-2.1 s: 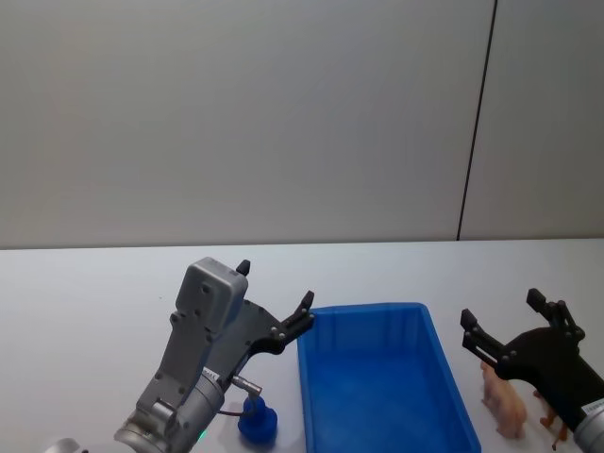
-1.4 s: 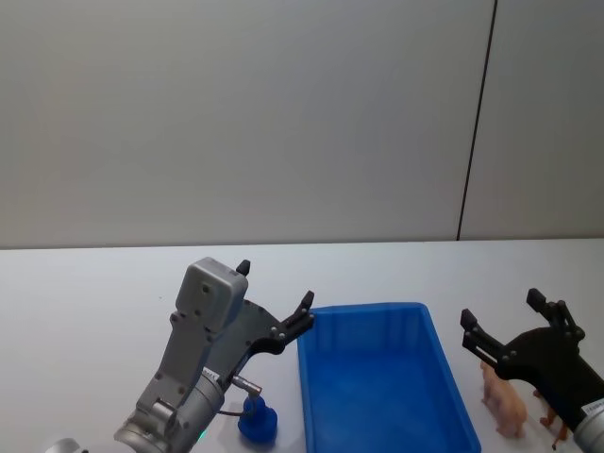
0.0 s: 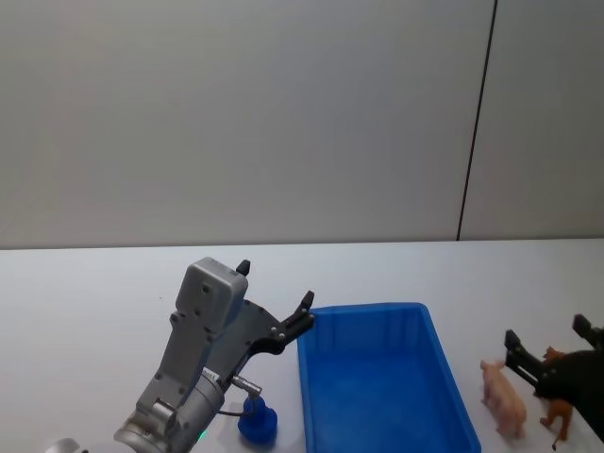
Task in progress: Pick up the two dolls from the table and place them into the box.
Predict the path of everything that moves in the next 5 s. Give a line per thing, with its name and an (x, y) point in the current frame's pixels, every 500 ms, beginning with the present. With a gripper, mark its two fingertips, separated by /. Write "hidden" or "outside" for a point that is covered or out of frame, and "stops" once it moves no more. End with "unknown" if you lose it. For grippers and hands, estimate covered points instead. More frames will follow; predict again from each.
brown toy lion: (555, 389) (555, 389) (555, 389) (555, 389) (553, 385) (545, 357) (514, 324) (449, 325) (381, 379) (358, 384) (358, 384)
robot's right gripper: (509, 337)/(574, 322) (533, 367)/(598, 355) (542, 389)/outside (539, 399)/(594, 392) (544, 404)/(572, 400) (543, 384)/(561, 381) (516, 338)/(535, 333) (445, 334)/(462, 328) (391, 348)/(424, 333) (394, 352)/(447, 330) (439, 353)/(496, 337)

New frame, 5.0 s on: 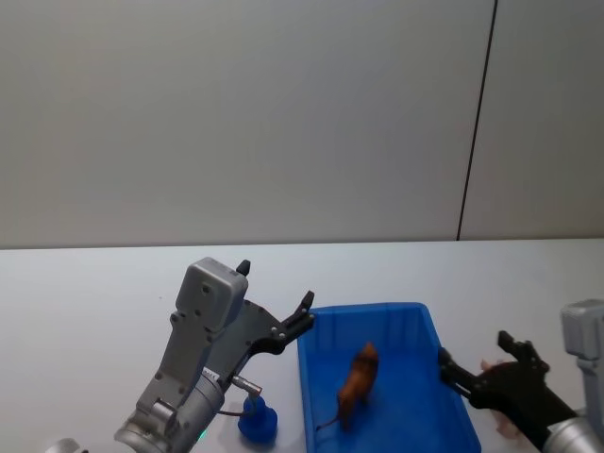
pink toy pig: (503, 398) (503, 398) (503, 398) (501, 396) (497, 382) (480, 348) (439, 347) (397, 407) (376, 446) stops
robot's right gripper: (439, 353)/(496, 337) (476, 369)/(535, 356) (481, 390)/(539, 378) (479, 401)/(516, 393) (485, 397)/(507, 392) (472, 352)/(494, 346) (429, 333)/(450, 325) (402, 344)/(440, 329) (408, 346)/(463, 328) (447, 344)/(505, 331) (467, 347)/(527, 336)

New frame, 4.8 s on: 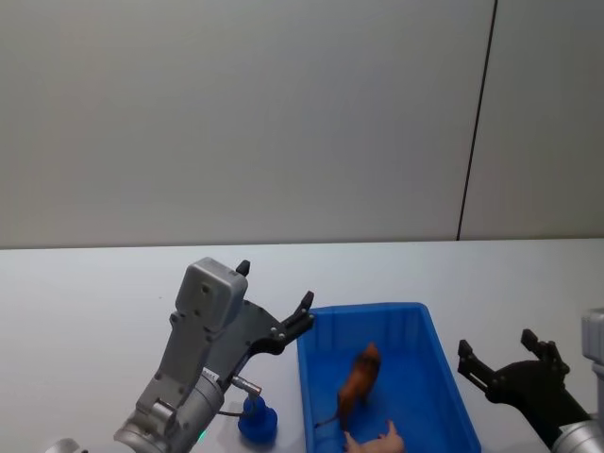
blue pawn-shaped toy: (258, 421) (258, 421) (258, 421) (258, 421) (258, 421) (258, 421) (255, 416) (261, 373) (279, 341) (316, 327) (328, 412)
robot's left gripper: (245, 266)/(305, 295) (231, 286)/(291, 312) (215, 327)/(271, 348) (211, 361)/(265, 382) (215, 380)/(268, 403) (232, 396)/(265, 411) (244, 398)/(260, 405) (245, 356)/(257, 362) (272, 322)/(279, 326) (314, 310)/(319, 314) (330, 298)/(351, 313)
robot's right gripper: (462, 346)/(521, 335) (471, 348)/(532, 337) stops

